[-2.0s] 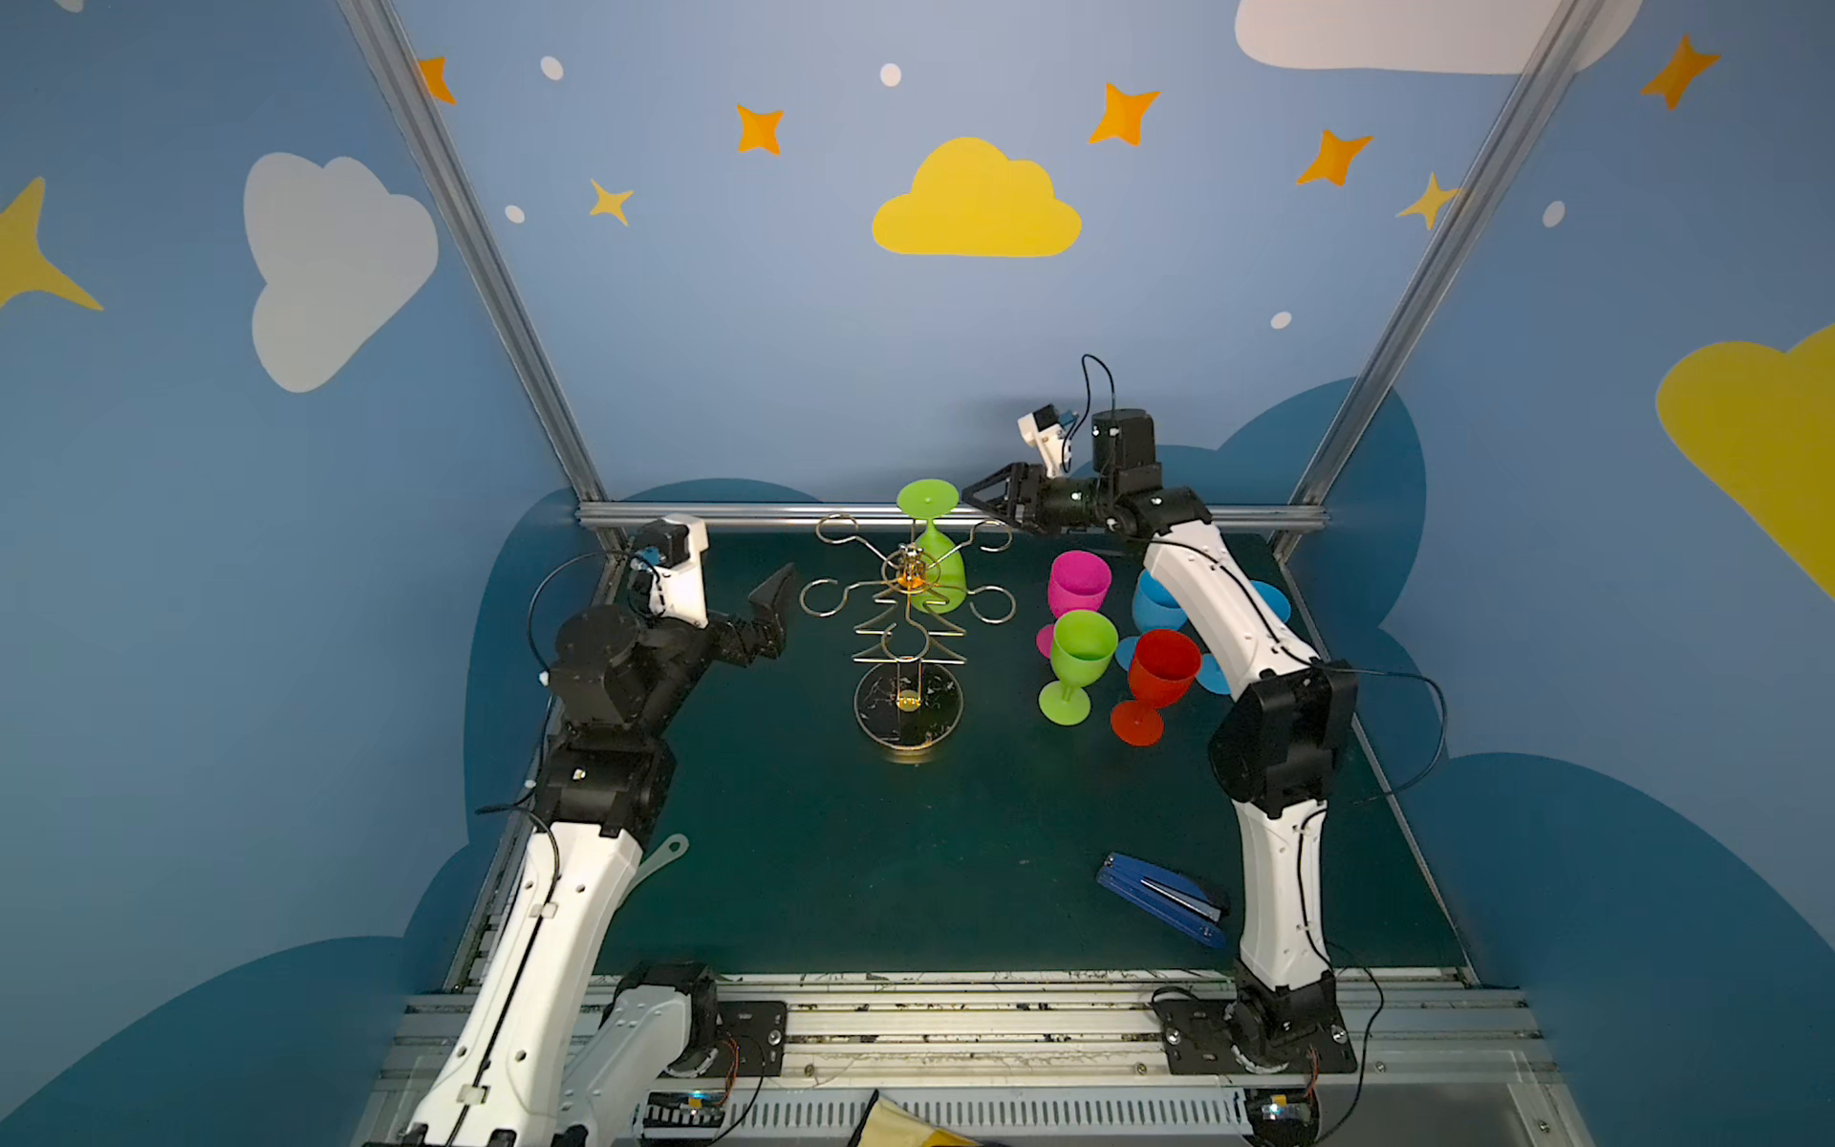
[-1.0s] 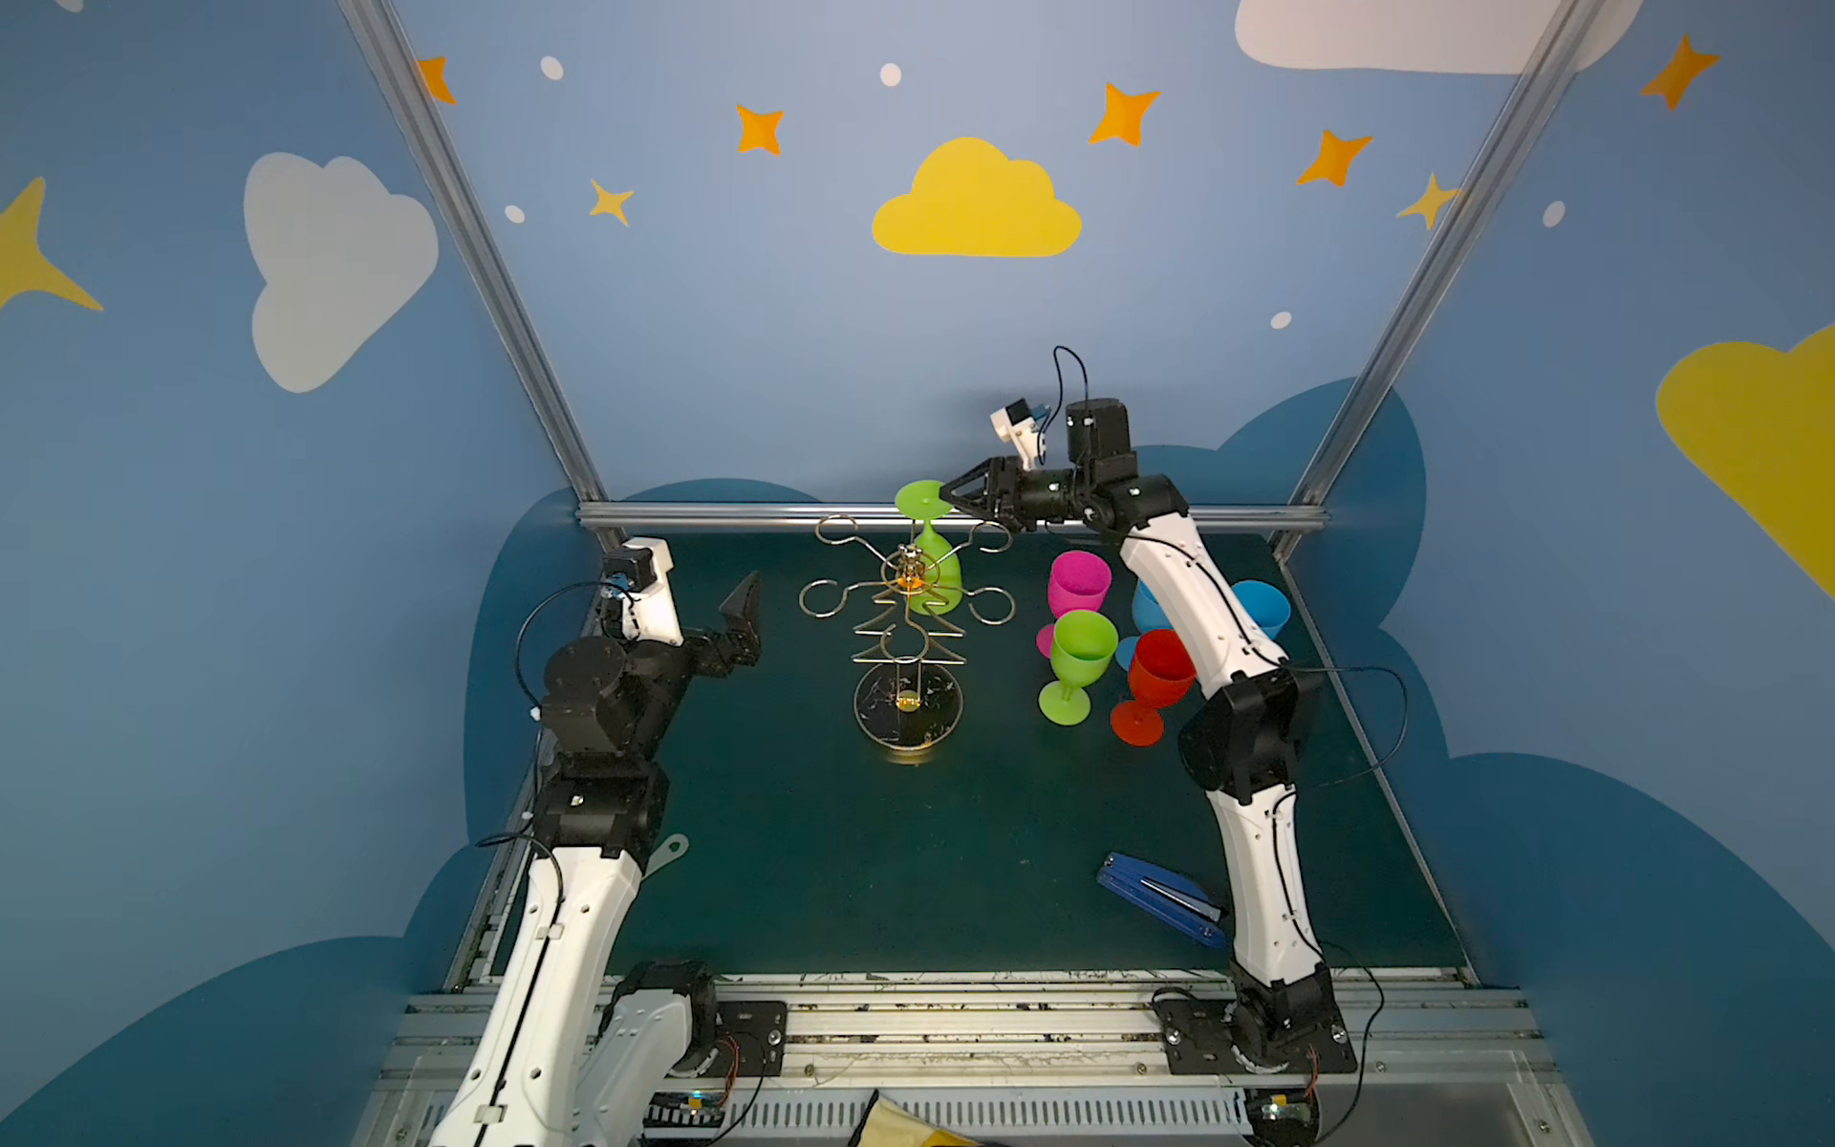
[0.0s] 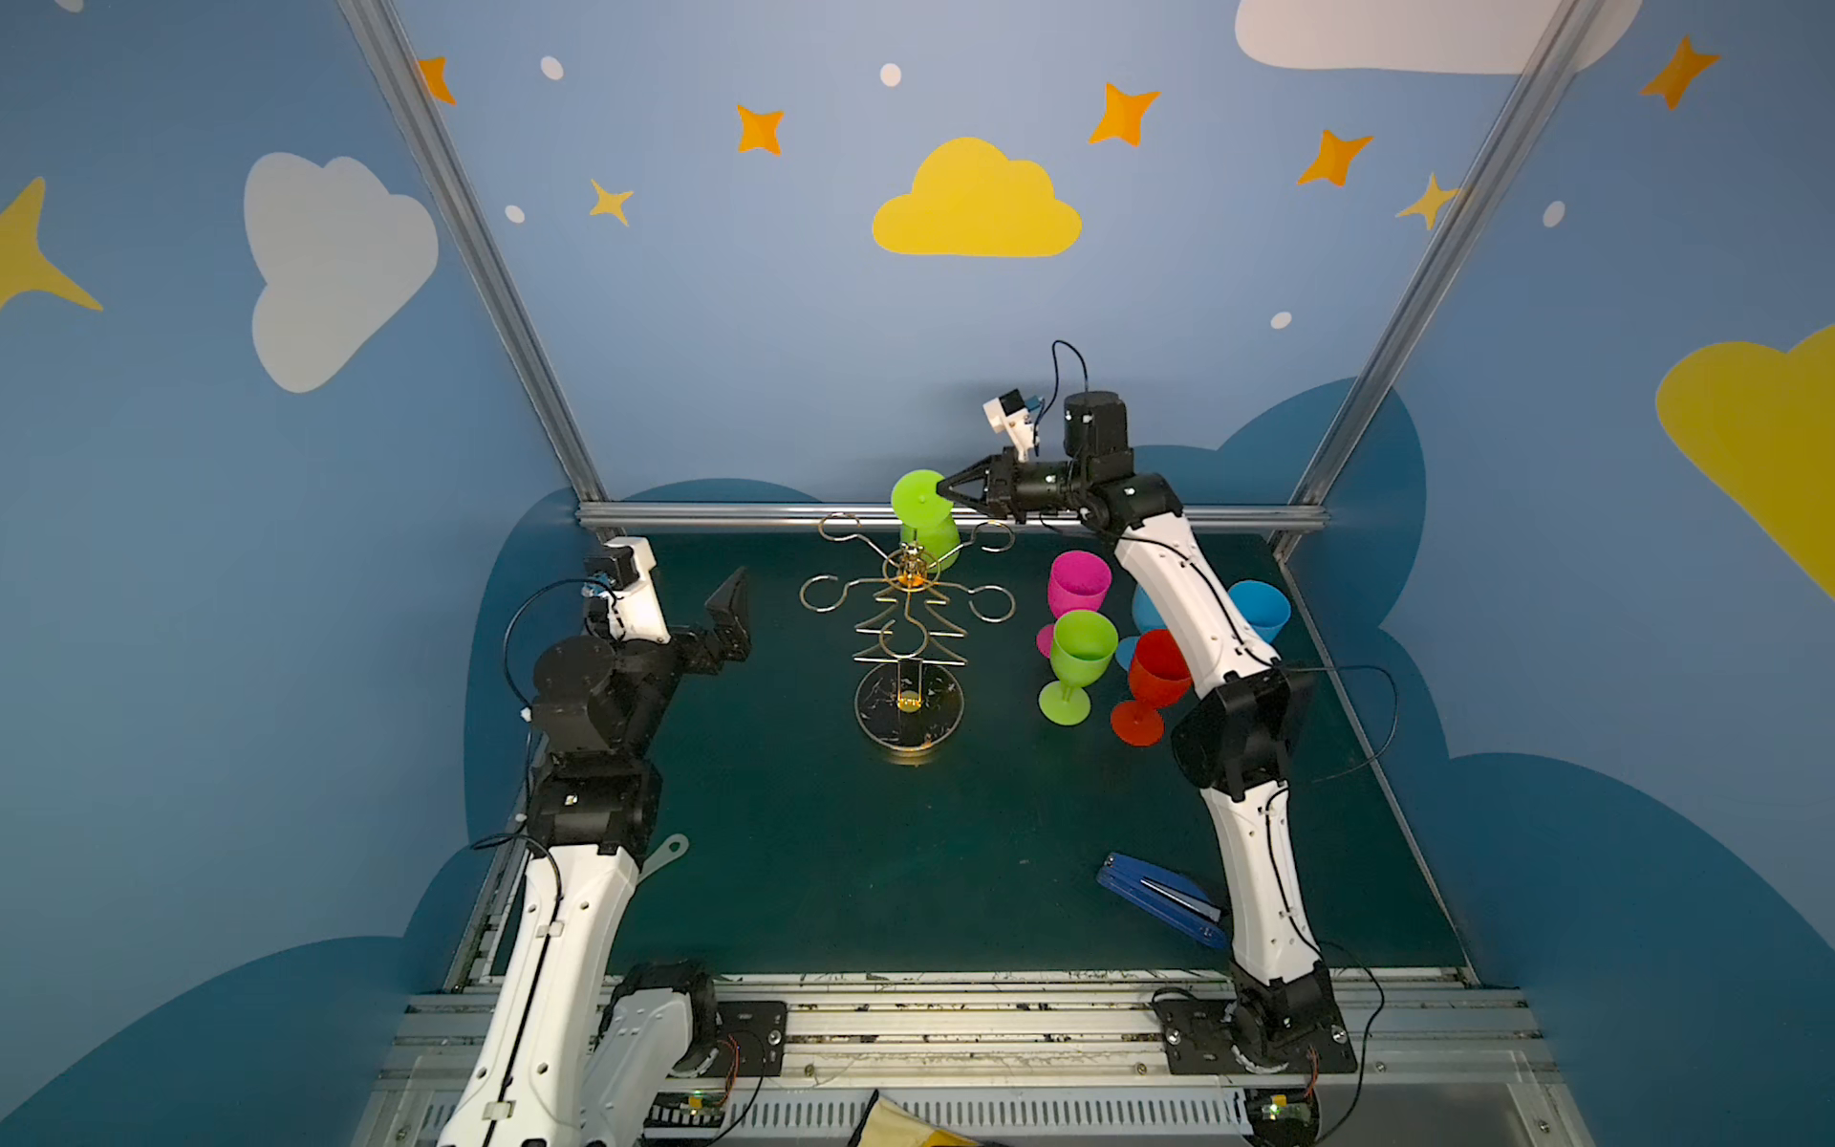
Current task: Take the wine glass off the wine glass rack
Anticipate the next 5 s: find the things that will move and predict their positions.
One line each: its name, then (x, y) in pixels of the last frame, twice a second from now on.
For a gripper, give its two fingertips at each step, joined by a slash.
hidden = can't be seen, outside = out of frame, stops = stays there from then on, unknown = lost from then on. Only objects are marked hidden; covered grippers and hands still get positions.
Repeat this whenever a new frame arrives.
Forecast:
green plastic wine glass: (926, 522) (926, 526) (926, 530) (927, 535) (936, 543) (975, 532) (1063, 474) (1074, 515) (1037, 548) (990, 533) (989, 533)
robot's left gripper: (658, 569)/(740, 572) (657, 569)/(739, 572) (659, 572)/(739, 574) (659, 572)/(739, 574) (658, 573)/(739, 574) (655, 574)/(734, 572) (753, 503)/(790, 510) (953, 524)/(967, 541) (1014, 546)/(1023, 557) (996, 536)/(996, 536) (967, 494)/(967, 493)
robot's right gripper: (938, 489)/(938, 489) (935, 483)/(935, 483) (941, 479)/(941, 479) (941, 499)/(941, 499) (950, 504)/(950, 504) (985, 500)/(985, 500) (1093, 440)/(1093, 440) (1098, 508)/(1098, 508) (1049, 553)/(1049, 553) (1041, 561)/(1057, 549) (1067, 604)/(1116, 548)

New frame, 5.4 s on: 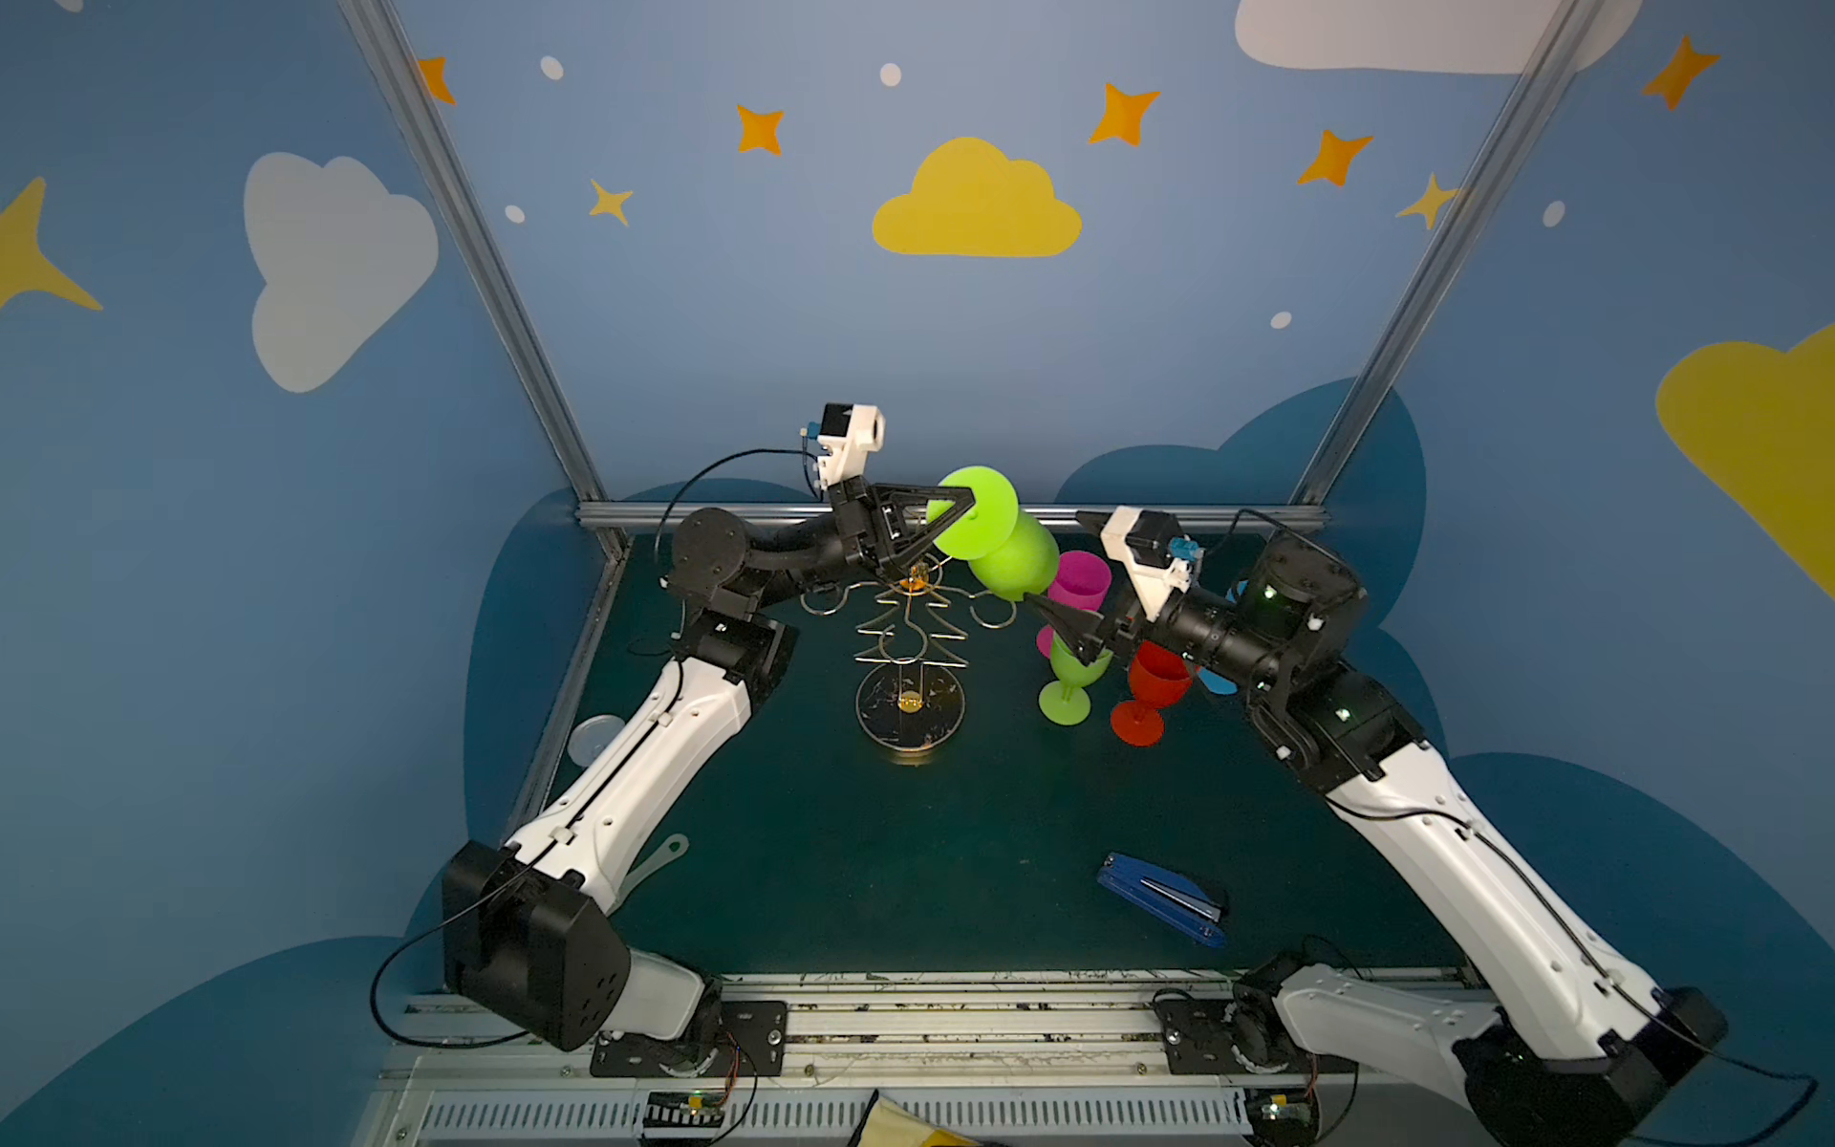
green plastic wine glass: (998, 539) (994, 537) (1013, 540) (1039, 561) (1022, 601) (977, 632) (966, 635) (951, 624) (968, 630) (1014, 647) (1078, 757)
robot's left gripper: (971, 498)/(971, 497) (970, 507)/(970, 507) (963, 513)/(955, 495) (886, 549)/(931, 588) (912, 557)/(953, 612) (937, 580)/(949, 597) (907, 576)/(907, 576) (865, 576)/(865, 576) (872, 580)/(873, 580) (772, 569)/(842, 580) (658, 617)/(723, 592)
robot's right gripper: (1029, 594)/(1076, 523) (969, 594)/(1005, 522) (982, 583)/(1007, 546) (1038, 614)/(1076, 581) (1010, 657)/(1048, 625) (971, 692)/(1007, 659) (968, 689)/(1015, 641) (1072, 651)/(1119, 608) (1012, 623)/(1026, 613) (1083, 622)/(1083, 622) (1131, 745)/(1131, 745)

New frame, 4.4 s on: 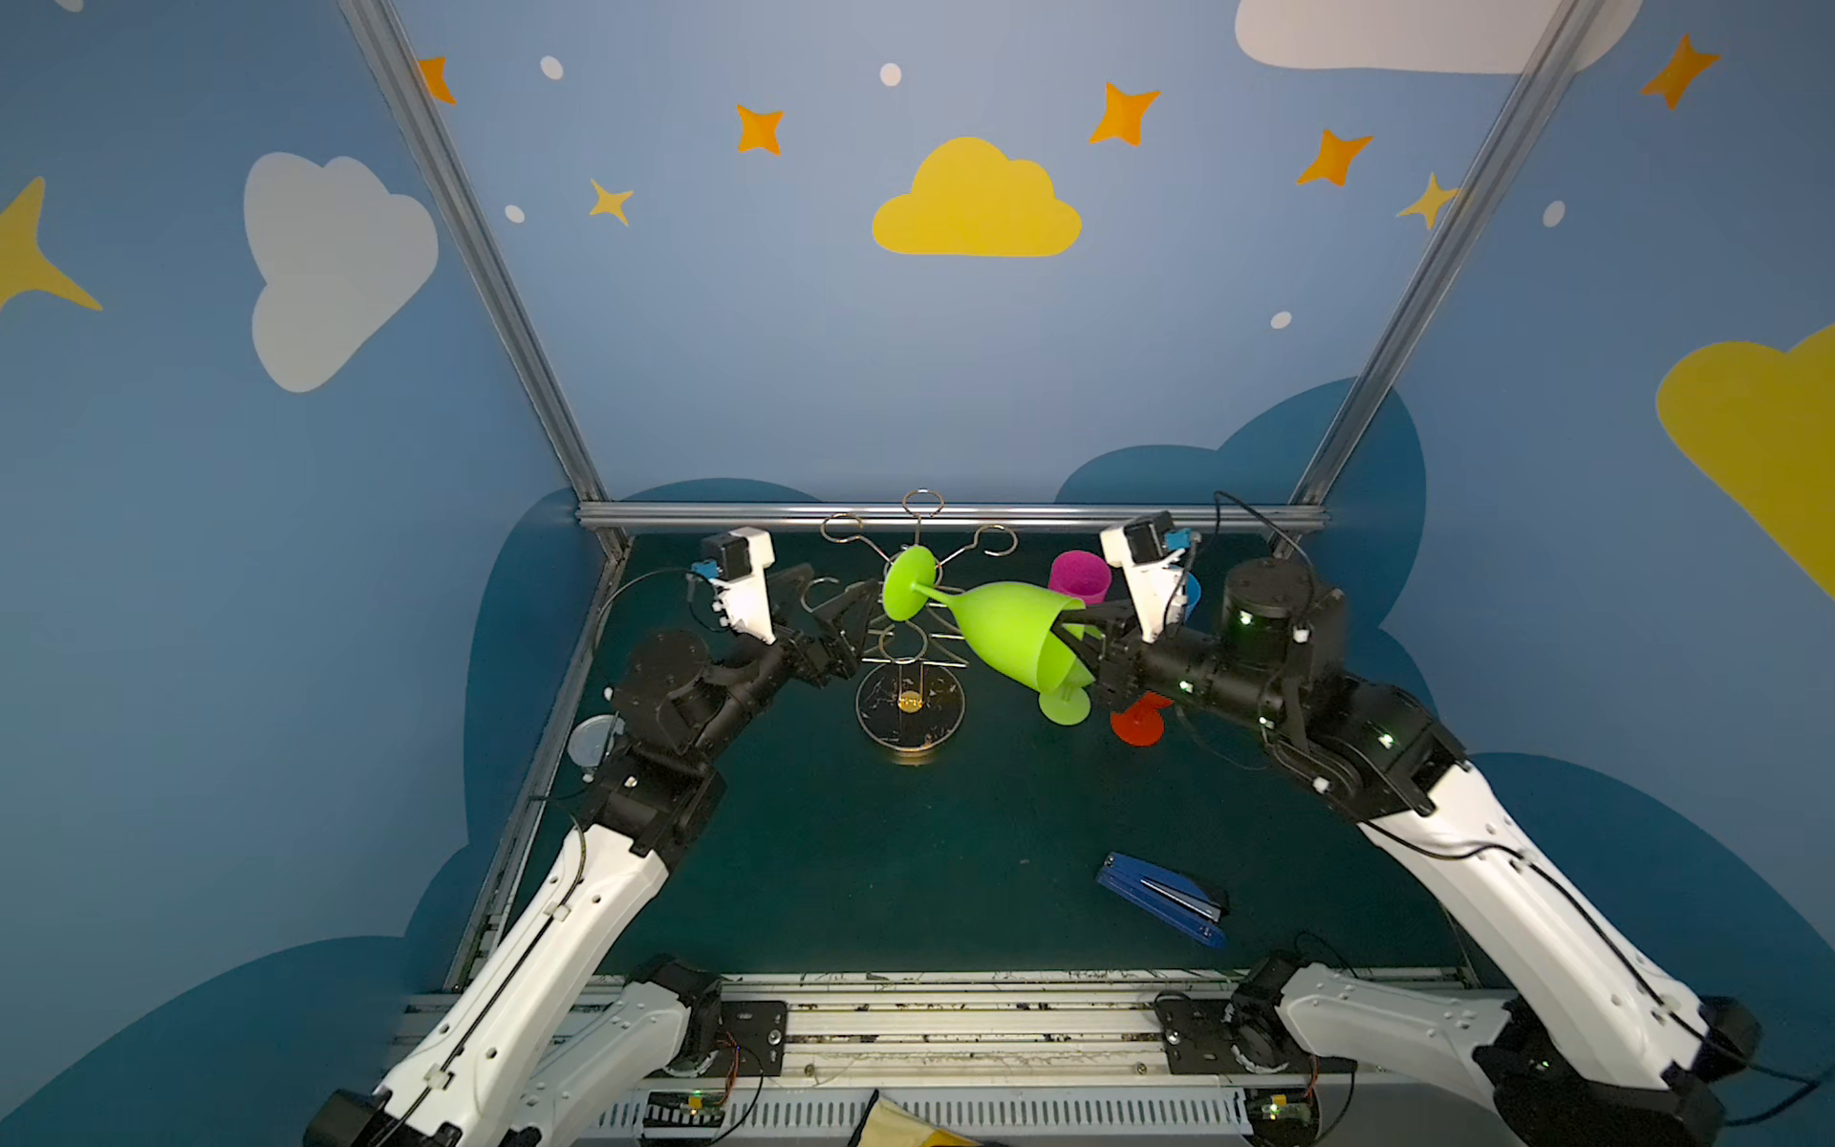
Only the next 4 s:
green plastic wine glass: (1001, 625) (1065, 735) (1065, 763) (1055, 757) stops
robot's left gripper: (813, 567)/(873, 584) (663, 612)/(729, 589) (649, 622)/(715, 596) (643, 629)/(711, 603) (639, 634)/(711, 611) (685, 692)/(756, 681) (690, 727)/(761, 723) stops
robot's right gripper: (1050, 618)/(1050, 618) (1130, 721)/(1131, 721) (1103, 756)/(1103, 756) (1063, 741)/(1081, 734) (1080, 698)/(1142, 678) (1158, 736)/(1227, 730) (1180, 717)/(1247, 720) stops

